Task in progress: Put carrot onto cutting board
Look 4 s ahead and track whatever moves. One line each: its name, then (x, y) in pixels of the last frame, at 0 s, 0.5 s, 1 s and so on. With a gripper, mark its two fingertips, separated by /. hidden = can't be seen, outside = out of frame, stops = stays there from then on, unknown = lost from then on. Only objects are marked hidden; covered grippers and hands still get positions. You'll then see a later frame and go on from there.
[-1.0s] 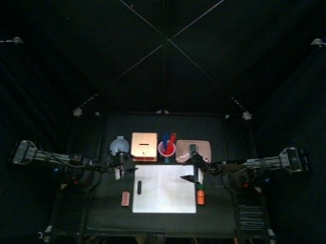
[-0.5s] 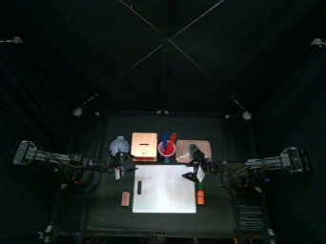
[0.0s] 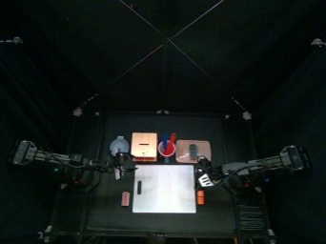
orange toy carrot: (201, 194) (201, 194) (201, 194) (201, 195) (187, 191) (165, 185) stops
right gripper: (195, 189)/(195, 180) (195, 192)/(196, 186) (193, 195)/(202, 193) (195, 196)/(204, 195) (183, 193)/(191, 192) (162, 187)/(170, 186) (162, 186)/(170, 185) (161, 186)/(172, 185) (159, 186)/(172, 184)

